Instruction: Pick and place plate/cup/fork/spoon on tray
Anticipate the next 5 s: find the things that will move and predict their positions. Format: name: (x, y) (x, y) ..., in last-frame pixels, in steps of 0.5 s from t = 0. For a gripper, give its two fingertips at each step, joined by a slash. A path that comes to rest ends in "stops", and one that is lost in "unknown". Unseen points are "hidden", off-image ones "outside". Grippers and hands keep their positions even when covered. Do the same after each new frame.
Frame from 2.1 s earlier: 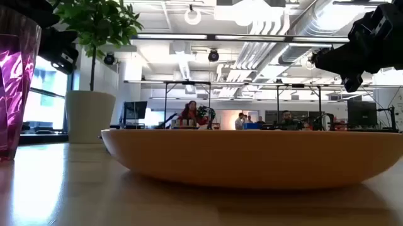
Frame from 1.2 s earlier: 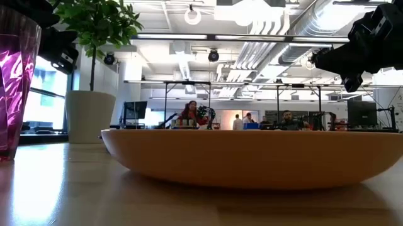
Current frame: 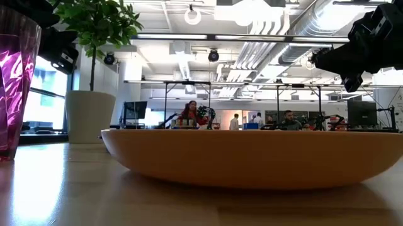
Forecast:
robot's left gripper: (76, 33)/(59, 20) (82, 34)/(69, 18) (89, 1)/outside outside outside outside outside outside (39, 22)/(27, 4) (33, 33)/(20, 17) (33, 58)/(21, 49)

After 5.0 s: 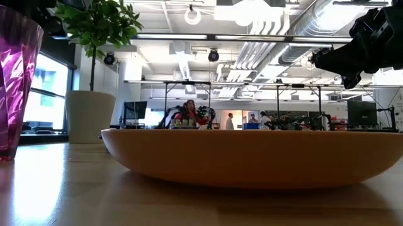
pink translucent cup: (13, 83) (17, 83) (37, 75) (129, 43) (170, 47) (173, 66) (172, 90) (167, 99) (162, 107) (160, 112) (160, 112)
robot's left gripper: (33, 58)/(22, 50) (28, 59)/(27, 59) (45, 57)/(45, 57) (125, 33)/(125, 33) (155, 32)/(155, 32) (158, 54)/(158, 54) (156, 77)/(156, 77) (149, 92)/(149, 92) (146, 94)/(147, 94) (147, 98)/(147, 98) (146, 97)/(148, 97)

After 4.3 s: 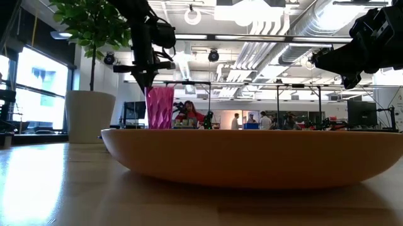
robot's left gripper: (147, 96)/(147, 96) (147, 97)/(148, 97) (146, 97)/(149, 97) (146, 97)/(151, 97) (150, 88)/(156, 88) (153, 81)/(158, 81) (170, 65)/(175, 63) (189, 38)/(194, 33) (184, 4)/outside (179, 2)/outside outside
robot's right gripper: (317, 63)/(315, 66) (317, 63)/(315, 66) (317, 63)/(315, 66) (317, 63)/(315, 66) (317, 63)/(315, 66) (317, 63)/(315, 66) (316, 56)/(315, 61) (315, 48)/(314, 54) outside/(321, 4) outside/(307, 2) (298, 27)/(299, 34)

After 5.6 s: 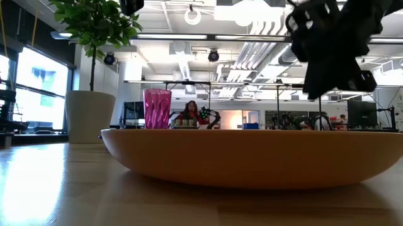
orange plate: (253, 158) (253, 158) (253, 158) (253, 158) (253, 157) (224, 115) (201, 70) (207, 90) (213, 98) (208, 120) (204, 131)
robot's right gripper: (306, 97)/(310, 102) (307, 125)/(311, 129) (296, 118)/(306, 128) (302, 143)/(311, 149) (304, 150)/(305, 150) (286, 128)/(286, 128) (254, 96)/(254, 96) (253, 103)/(253, 103) (253, 105)/(253, 105) (246, 125)/(246, 125) (244, 137)/(244, 137)

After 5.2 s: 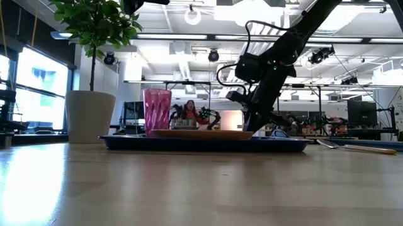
robot's right gripper: (244, 138)/(244, 138) (245, 138)/(245, 138) (242, 137)/(247, 139) (240, 132)/(245, 135) (237, 122)/(242, 124) (244, 105)/(249, 106) (282, 95)/(286, 94) (325, 91)/(331, 91) (343, 103)/(352, 104) (341, 121)/(353, 122) (347, 139)/(358, 137)

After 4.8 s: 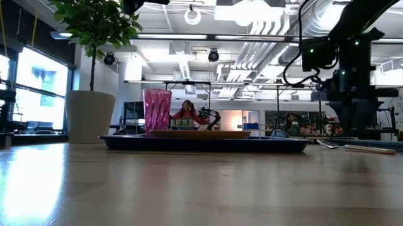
fork with wooden handle: (357, 148) (357, 148) (355, 148) (331, 129) (307, 110) (280, 90) (272, 82) (267, 95) (265, 122) (261, 133) (259, 138)
robot's right gripper: (347, 133)/(358, 131) (348, 148)/(358, 145) (352, 153)/(357, 152) (342, 145)/(344, 144) (314, 120)/(315, 120) (273, 84)/(274, 85) (266, 72)/(267, 73) (259, 95)/(260, 95) (260, 121)/(261, 122) (259, 135)/(260, 136) (258, 137)/(259, 138)

